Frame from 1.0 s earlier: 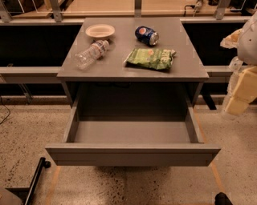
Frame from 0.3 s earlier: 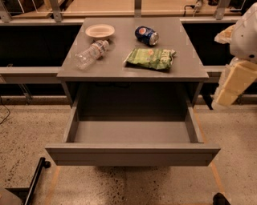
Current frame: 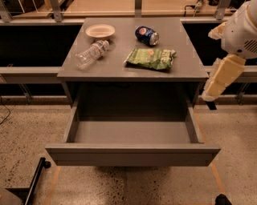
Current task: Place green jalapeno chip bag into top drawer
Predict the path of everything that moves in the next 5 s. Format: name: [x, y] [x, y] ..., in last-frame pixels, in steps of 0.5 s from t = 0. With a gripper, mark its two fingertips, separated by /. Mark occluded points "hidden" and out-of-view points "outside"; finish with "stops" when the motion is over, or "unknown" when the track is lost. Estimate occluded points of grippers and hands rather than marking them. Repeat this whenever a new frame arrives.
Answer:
robot gripper: [207, 98]/[210, 35] [200, 93]/[208, 32] [187, 86]/[199, 30] [172, 76]/[187, 29] [166, 73]/[182, 31] [164, 72]/[180, 34] [162, 71]/[179, 37] [156, 69]/[174, 38] [152, 68]/[172, 42] [151, 71]/[173, 46] [151, 72]/[171, 49]

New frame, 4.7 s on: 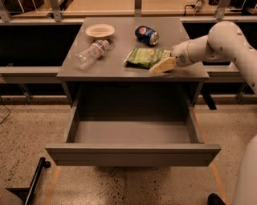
green jalapeno chip bag: [150, 58] [149, 59] [146, 59] [145, 57] [149, 51] [155, 63] [159, 78] [160, 90] [158, 103] [156, 117] [154, 123]
robot gripper: [151, 72]/[173, 48] [150, 72]/[170, 49] [153, 67]/[165, 51] [157, 60]/[163, 51] [161, 53]/[166, 46] [168, 63]/[173, 55] [173, 78]/[179, 69] [175, 89]/[180, 80] [171, 102]/[176, 93] [168, 115]/[173, 106] [165, 122]/[170, 112]

